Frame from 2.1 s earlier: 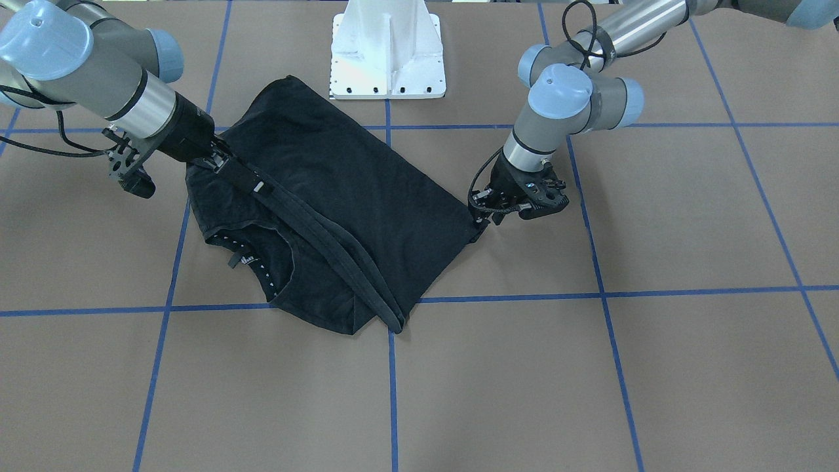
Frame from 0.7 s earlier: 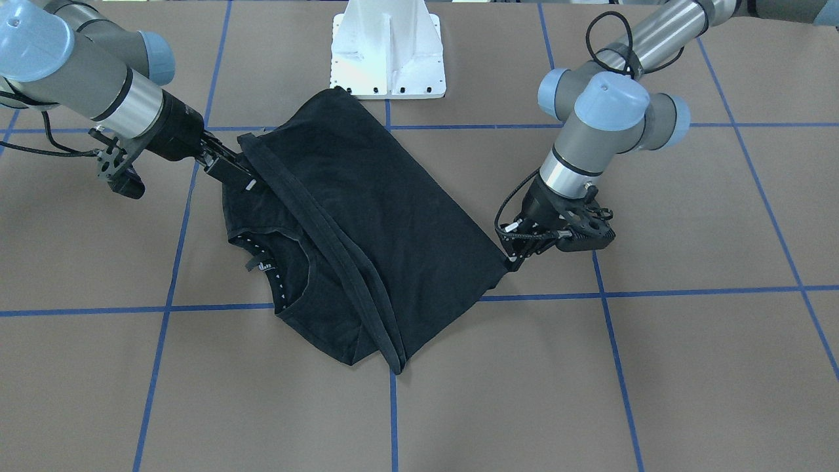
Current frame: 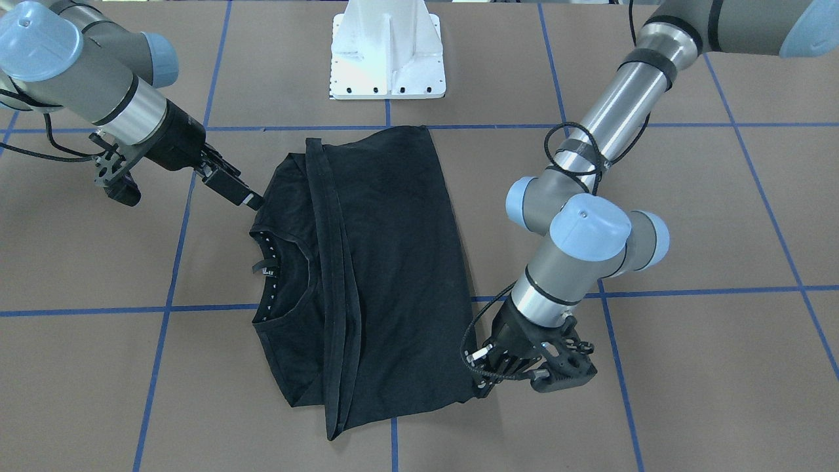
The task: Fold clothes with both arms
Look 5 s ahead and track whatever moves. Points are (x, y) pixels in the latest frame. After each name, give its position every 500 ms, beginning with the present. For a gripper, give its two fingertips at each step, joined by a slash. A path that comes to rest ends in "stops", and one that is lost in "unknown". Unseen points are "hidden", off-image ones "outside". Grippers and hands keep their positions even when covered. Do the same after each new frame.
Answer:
black T-shirt: (370, 278) (373, 300) (374, 303) (374, 303) (374, 303) (374, 303) (374, 303) (374, 303) (374, 303) (371, 298) (369, 293)
robot's left gripper: (478, 395)/(477, 395) (475, 435)/(474, 435) (504, 441)/(475, 447) (551, 403)/(512, 409) (570, 375)/(533, 380) stops
robot's right gripper: (261, 205)/(239, 180) (264, 220)/(243, 196) (304, 212)/(281, 195) (345, 171)/(310, 164) (351, 150)/(316, 150) (354, 156)/(326, 159) (353, 162)/(335, 164) (343, 164)/(341, 164) (335, 164)/(334, 164) (302, 154)/(302, 154) (298, 163)/(296, 163)

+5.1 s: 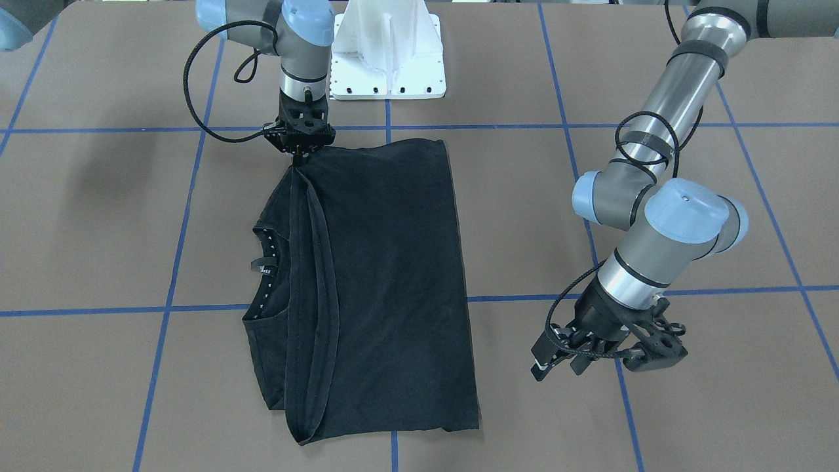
robot's left gripper: (572, 372)/(536, 377) (572, 372)/(535, 377) (571, 372)/(535, 377) (572, 372)/(535, 376) (572, 372)/(536, 376) (572, 372)/(535, 377) (571, 371)/(534, 376) (569, 370)/(533, 374) (568, 369)/(532, 373) (546, 303)/(514, 304) (480, 202)/(452, 201)
robot's right gripper: (298, 165)/(295, 165) (324, 167)/(293, 163) (318, 178)/(291, 163) (306, 182)/(283, 164) (308, 181)/(286, 160) (309, 181)/(289, 160) (308, 181)/(290, 161) (302, 176)/(295, 169) (303, 169)/(302, 168) (298, 158)/(298, 158) (296, 151)/(295, 150)

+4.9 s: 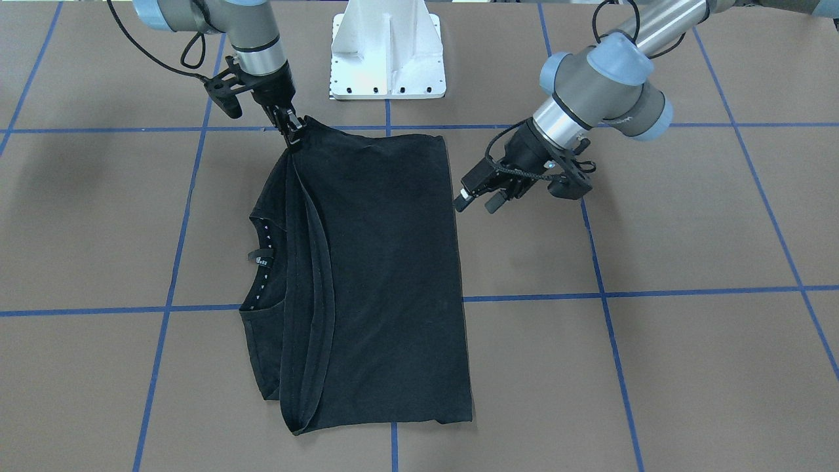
black T-shirt: (363, 281) (363, 281) (363, 281) (363, 281) (363, 281) (363, 281) (363, 281) (363, 281) (365, 272) (367, 260) (363, 224)
robot's left gripper: (486, 214)/(457, 212) (455, 160)/(431, 161) (458, 139)/(433, 140) (455, 139)/(432, 141) (447, 142)/(427, 144) (445, 145)/(428, 147) (446, 146)/(430, 148) (445, 146)/(432, 148) (438, 146)/(438, 146) (440, 123)/(440, 123) (441, 92)/(441, 92)
robot's right gripper: (296, 151)/(295, 151) (296, 150)/(295, 150) (296, 151)/(295, 150) (296, 151)/(295, 150) (296, 151)/(295, 150) (296, 150)/(295, 150) (296, 150)/(295, 150) (296, 150)/(295, 150) (295, 151)/(294, 150) (292, 143)/(291, 143) (296, 104)/(296, 104)

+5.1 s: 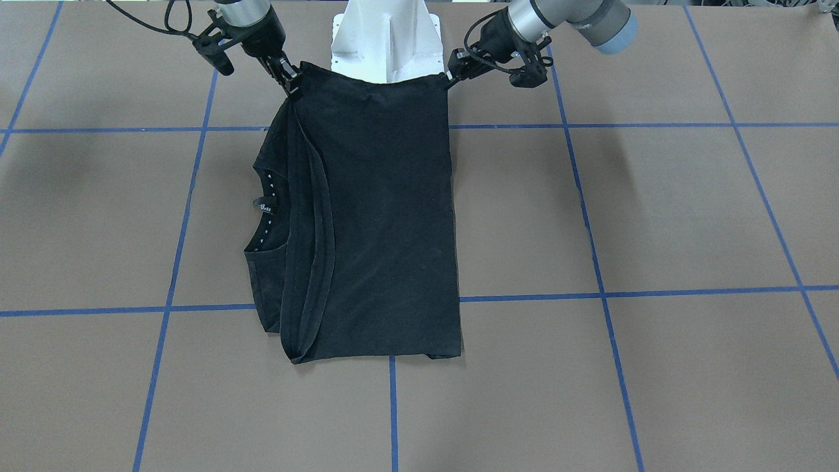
black T-shirt: (362, 219) (360, 240) (359, 260) (356, 275) (351, 284) stops
robot's left gripper: (442, 87)/(441, 87) (448, 113)/(448, 113) (451, 192)/(451, 192) (456, 274)/(451, 276) (501, 353)/(475, 366) (524, 339)/(487, 350) (594, 319)/(551, 317) (659, 311)/(614, 303) (671, 299)/(626, 291) (674, 295)/(630, 287) (679, 288)/(635, 280)
robot's right gripper: (296, 100)/(296, 100) (279, 124)/(278, 123) (265, 194)/(265, 193) (278, 299)/(277, 297) (272, 390)/(258, 361) (291, 364)/(266, 325) (356, 278)/(347, 270) (382, 259)/(382, 259) (401, 312)/(401, 312) (398, 370)/(398, 370) (376, 375)/(376, 375)

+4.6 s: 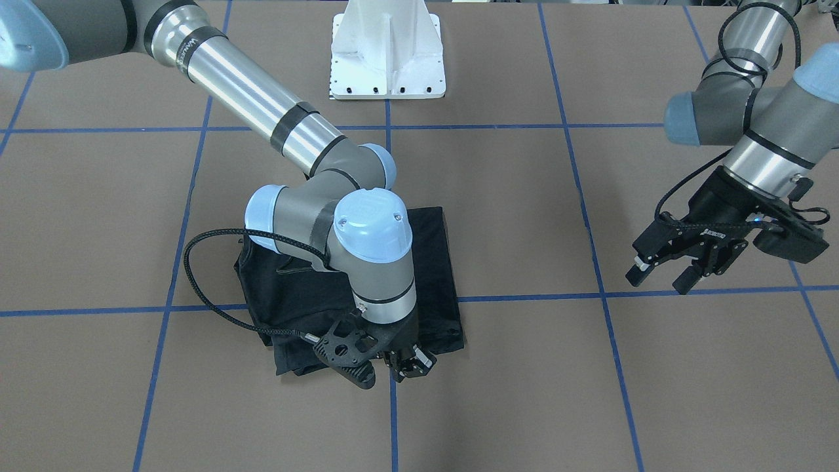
robot's left gripper: (676, 292)/(632, 284) (682, 287)/(638, 277) (726, 284)/(677, 271) (815, 278)/(755, 259) outside outside outside outside outside outside outside
robot's right gripper: (399, 376)/(399, 376) (349, 368)/(349, 368) (178, 332)/(171, 328) outside outside outside outside outside outside stops

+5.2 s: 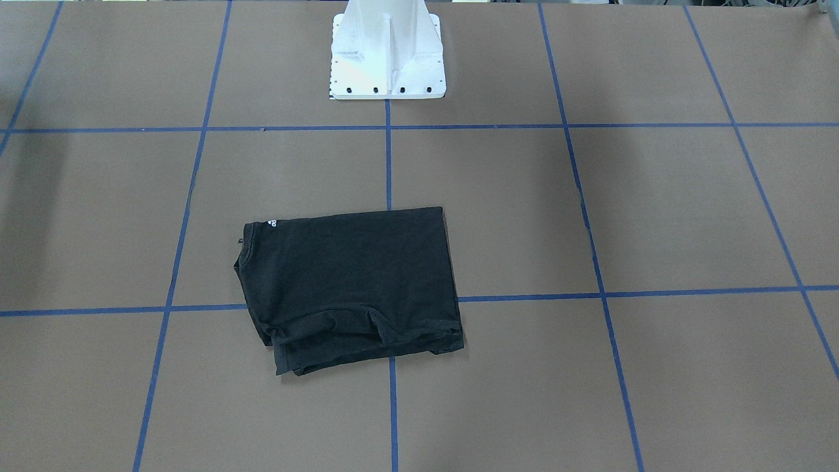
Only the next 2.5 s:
robot's left gripper: outside outside outside/(835, 149) outside/(834, 152) outside/(829, 157) outside/(825, 158)

